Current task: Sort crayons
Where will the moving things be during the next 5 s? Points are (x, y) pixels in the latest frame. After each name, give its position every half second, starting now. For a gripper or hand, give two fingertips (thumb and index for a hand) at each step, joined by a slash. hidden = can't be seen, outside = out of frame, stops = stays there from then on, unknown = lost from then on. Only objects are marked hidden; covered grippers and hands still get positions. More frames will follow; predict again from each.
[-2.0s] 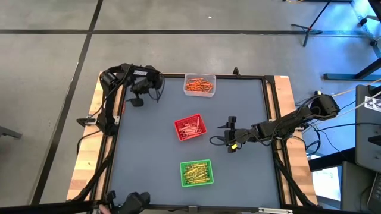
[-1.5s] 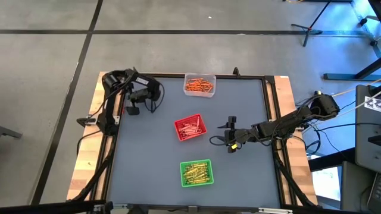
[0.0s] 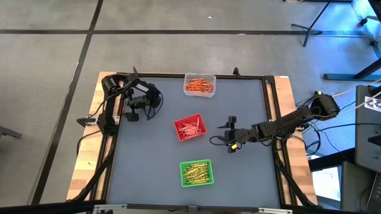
orange crayon: (124, 108) (128, 110) (139, 111) (148, 112) (150, 113) (150, 114) hidden hidden (190, 77) (192, 80) (194, 83)
hand on the left: outside outside outside outside outside outside outside outside (156, 212)/(156, 206) (159, 212)/(161, 205) (161, 212)/(167, 205)
robot's left gripper: (119, 102)/(120, 115) (126, 101)/(128, 113) (132, 102)/(139, 114) (145, 103)/(153, 112) (148, 109)/(154, 114) (151, 112)/(153, 114) (156, 108)/(157, 108) (179, 87)/(179, 87) (192, 75)/(192, 75) (197, 80)/(197, 80) (196, 77)/(198, 81)
robot's right gripper: (217, 137)/(217, 128) (217, 137)/(217, 128) (217, 137)/(217, 128) (217, 139)/(217, 130) (217, 139)/(217, 130) (217, 139)/(217, 130) (217, 139)/(217, 130) (218, 136)/(219, 127) (222, 121)/(224, 112) (223, 117)/(226, 109) (225, 119)/(227, 111)

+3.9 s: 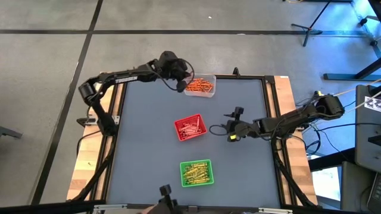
orange crayon: (190, 76) (192, 79) (193, 82) (194, 83) stops
hand on the left: (156, 212)/(155, 206) (158, 212)/(160, 205) (161, 212)/(166, 205) outside outside outside outside outside outside outside outside
robot's left gripper: (190, 74)/(190, 74) (196, 80)/(196, 80) (196, 78)/(197, 82) (192, 73)/(194, 78) (191, 83)/(192, 88) (192, 85)/(193, 90) stops
robot's right gripper: (221, 125)/(223, 116) (223, 116)/(227, 108) (223, 119)/(226, 110) (234, 126)/(235, 117) (253, 141)/(256, 128) (260, 145)/(262, 132) (264, 145)/(265, 133) (268, 145)/(268, 132) (270, 143)/(270, 131) (273, 148)/(271, 135) (272, 146)/(269, 133)

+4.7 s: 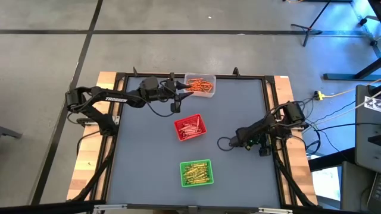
hand on the right: outside outside outside outside (257, 212)/(260, 204) (250, 196)/(251, 184) (246, 195)/(247, 182) (247, 197)/(247, 184) (246, 196)/(245, 182) (246, 197)/(246, 185) (251, 203)/(254, 192)
robot's right gripper: (272, 147)/(270, 135) (269, 139)/(267, 126) (252, 122)/(250, 110) (254, 113)/(257, 100) (235, 100)/(237, 88) (228, 90)/(229, 79) (224, 91)/(225, 81) (224, 91)/(226, 81) (223, 92)/(224, 82) (224, 89)/(224, 87) (225, 87)/(225, 87)

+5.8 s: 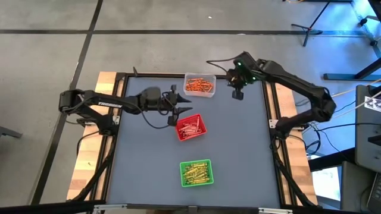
robot's left gripper: (193, 102)/(193, 108) (187, 116)/(187, 121) (183, 134)/(182, 140) (178, 148)/(176, 154) (178, 150)/(175, 155) (170, 122)/(169, 128) (161, 117)/(161, 122) (160, 117)/(159, 122) (158, 117)/(157, 122) (153, 114)/(153, 119) (151, 111)/(151, 116)
robot's right gripper: (229, 85)/(229, 84) (211, 113)/(211, 113) (200, 158)/(200, 157) (196, 173)/(196, 171) (198, 169)/(197, 163) (205, 147)/(205, 144) (218, 129)/(218, 128) (229, 125)/(229, 125) (235, 123)/(235, 122) (238, 120)/(238, 120) (238, 121)/(238, 121)

